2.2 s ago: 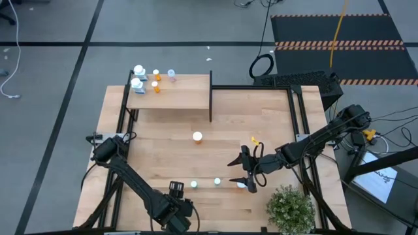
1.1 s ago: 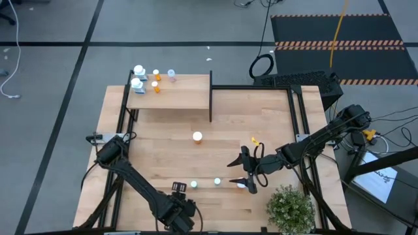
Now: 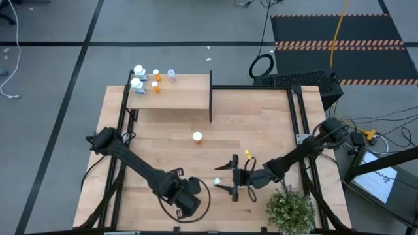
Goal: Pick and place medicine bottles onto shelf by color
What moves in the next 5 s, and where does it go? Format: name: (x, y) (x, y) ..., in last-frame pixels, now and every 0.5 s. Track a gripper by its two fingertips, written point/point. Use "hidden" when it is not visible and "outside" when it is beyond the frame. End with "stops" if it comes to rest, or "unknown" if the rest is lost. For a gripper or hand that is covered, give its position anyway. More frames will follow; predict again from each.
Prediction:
translucent lavender bottle: hidden (197, 167) (199, 168) (201, 170) (201, 174) (201, 175) (205, 161) (207, 155) (207, 154) (205, 152) (204, 150)
robot's left gripper: (186, 190)/(187, 198) (192, 166)/(196, 173) (199, 162)/(203, 169) (199, 162)/(202, 170) (200, 158)/(204, 173) (205, 152)/(203, 169) (203, 152)/(200, 169) (202, 145)/(200, 160) (204, 147)/(202, 156) (203, 149)/(202, 157) (197, 148)/(198, 156)
robot's right gripper: (214, 185)/(215, 170) (202, 183)/(204, 166) (200, 177)/(201, 162) (200, 173)/(201, 165) (200, 179)/(200, 171) (203, 181)/(200, 174) (208, 164)/(204, 160) (210, 159)/(206, 156) (210, 160)/(206, 156) (210, 159)/(205, 155) (207, 156)/(202, 144)

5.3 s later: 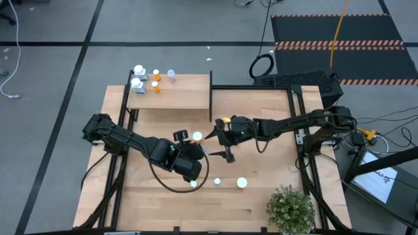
translucent lavender bottle: (202, 149) (202, 152) (205, 154) (208, 155) (211, 156) (213, 155) (215, 156) (217, 157) (217, 156) (219, 153) (219, 153)
robot's left gripper: (195, 148)/(197, 155) (196, 148)/(199, 155) (199, 148)/(202, 156) (204, 147)/(207, 159) (204, 145)/(208, 160) (207, 145)/(209, 161) (206, 141)/(209, 156) (212, 146)/(213, 161) (216, 149)/(216, 164) (219, 143)/(218, 158) (220, 142)/(220, 158)
robot's right gripper: (208, 154)/(204, 139) (206, 156)/(203, 141) (205, 156)/(203, 146) (207, 157)/(205, 149) (212, 162)/(209, 155) (215, 158)/(212, 152) (220, 161)/(215, 156) (221, 160)/(217, 155) (221, 159)/(216, 154) (221, 156)/(216, 151) (225, 157)/(219, 152)

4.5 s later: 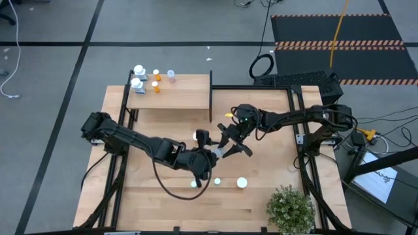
translucent lavender bottle: (219, 153) (219, 153) (219, 153) (219, 153) (219, 153) (218, 152) (217, 151) (210, 149) (197, 128) (180, 101) hidden
robot's left gripper: (219, 143)/(218, 158) (220, 142)/(220, 158) (219, 145)/(219, 160) (218, 148)/(217, 158) (217, 144)/(217, 155) (216, 147)/(216, 154) (216, 148)/(216, 155) (209, 147)/(210, 154) (195, 127)/(198, 135) (178, 97)/(182, 103) (165, 91)/(170, 96)
robot's right gripper: (221, 156)/(216, 151) (225, 157)/(219, 152) (221, 157)/(216, 152) (221, 158)/(216, 153) (219, 155)/(214, 150) (219, 155)/(214, 150) (220, 156)/(213, 148) (224, 148)/(218, 135) (232, 143)/(228, 130) (229, 136)/(227, 123) (229, 135)/(227, 121)

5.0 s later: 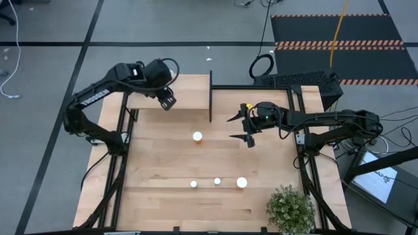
robot's left gripper: (165, 91)/(170, 96) (163, 85)/(166, 91) (166, 90)/(169, 96) (165, 87)/(167, 92) (166, 88)/(168, 93) (167, 87)/(168, 92) (166, 86)/(168, 91) (166, 83)/(169, 91) stops

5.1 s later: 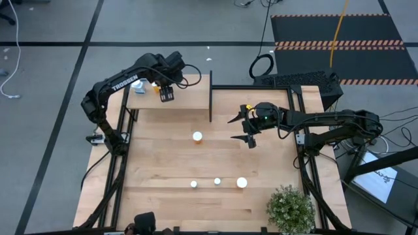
robot's left gripper: (165, 81)/(167, 90) (162, 78)/(165, 88) (175, 93)/(179, 103) (194, 117)/(197, 127) (198, 128)/(200, 138) (199, 130)/(201, 139) (200, 145)/(202, 155) (187, 158)/(189, 169) (187, 152)/(190, 162) (188, 149)/(191, 159) (189, 148)/(192, 158)
robot's right gripper: (230, 136)/(228, 123) (230, 136)/(228, 123) (230, 136)/(228, 123) (230, 144)/(228, 131) (228, 140)/(228, 127) (229, 157)/(227, 144) (228, 170)/(226, 157) (231, 176)/(230, 163) (240, 190)/(236, 176) (241, 191)/(238, 175) (227, 186)/(225, 171)

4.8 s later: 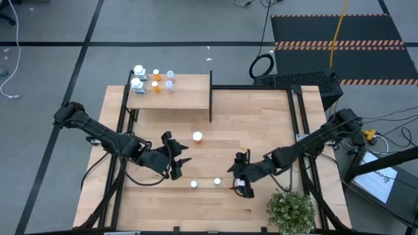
orange bottle with white cap: (242, 184) (242, 184) (242, 184) (242, 184) (241, 182) (239, 174) (235, 154) (232, 144) (231, 143) stops
robot's left gripper: (189, 148)/(192, 158) (189, 147)/(192, 157) (190, 147)/(193, 157) (191, 147)/(193, 157) (191, 147)/(194, 157) (197, 144)/(200, 155) (209, 142)/(212, 154) (220, 141)/(223, 157) (227, 139)/(229, 152) (229, 139)/(231, 151) (230, 141)/(231, 149)
robot's right gripper: (230, 189)/(228, 173) (228, 189)/(227, 174) (238, 192)/(236, 176) (241, 190)/(239, 176) (241, 187)/(239, 178) (238, 179)/(236, 170) (234, 158)/(234, 148) (232, 148)/(232, 138) stops

